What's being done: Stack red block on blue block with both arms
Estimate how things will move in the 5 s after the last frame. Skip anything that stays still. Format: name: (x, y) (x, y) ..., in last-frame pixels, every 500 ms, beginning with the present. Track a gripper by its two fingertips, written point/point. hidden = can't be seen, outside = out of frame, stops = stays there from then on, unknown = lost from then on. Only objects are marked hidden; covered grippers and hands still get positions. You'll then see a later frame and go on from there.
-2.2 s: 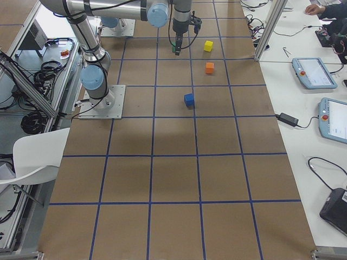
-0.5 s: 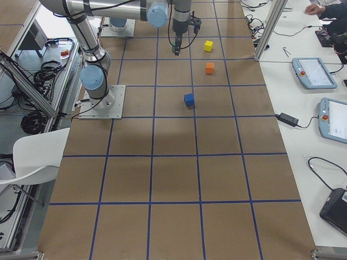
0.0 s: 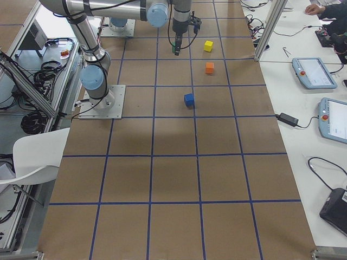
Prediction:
red block: hidden hidden hidden hidden hidden (188, 44) (188, 46) (190, 50) (192, 54) stops
robot's left gripper: (181, 7)/(184, 13) (180, 13)/(182, 18) (179, 16)/(180, 20) (184, 12)/(184, 16) (187, 18)/(186, 22) (186, 34)/(185, 38) (189, 45)/(189, 50) (190, 51)/(190, 55) (190, 41)/(190, 48) (191, 9)/(190, 14) outside
robot's right gripper: (178, 45)/(177, 55) (178, 45)/(177, 55) (178, 45)/(177, 55) (177, 45)/(176, 55) (177, 45)/(176, 55) (178, 45)/(176, 55) (177, 47)/(177, 57) (178, 48)/(176, 58) (177, 49)/(176, 59) (183, 50)/(183, 60) (192, 45)/(194, 54)

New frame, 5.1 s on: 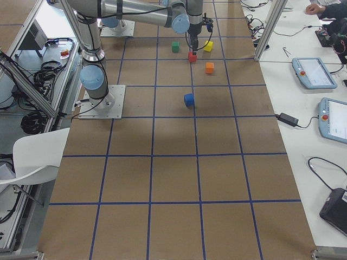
red block: (192, 56) (192, 56) (192, 56) (193, 56) (193, 55) (193, 55) (193, 56) (193, 62) (193, 68) (191, 82) (189, 94)
robot's right gripper: (193, 44)/(195, 53) (195, 44)/(198, 52) (193, 48)/(197, 57) (191, 50)/(195, 59) (190, 51)/(194, 60) (191, 53)/(193, 59) (192, 50)/(194, 55) (194, 51)/(195, 57) (194, 65)/(195, 72) (190, 85)/(192, 92) (189, 90)/(191, 97)

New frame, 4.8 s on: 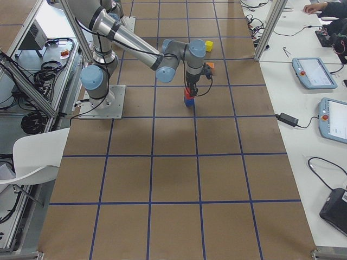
robot's right gripper: (189, 90)/(191, 96) (189, 90)/(191, 97) (189, 90)/(192, 97) (189, 90)/(191, 97) (189, 89)/(192, 97) (189, 88)/(192, 97) (186, 78)/(189, 90) (181, 61)/(180, 73) (179, 50)/(177, 60) (179, 42)/(178, 53) (178, 39)/(176, 50)

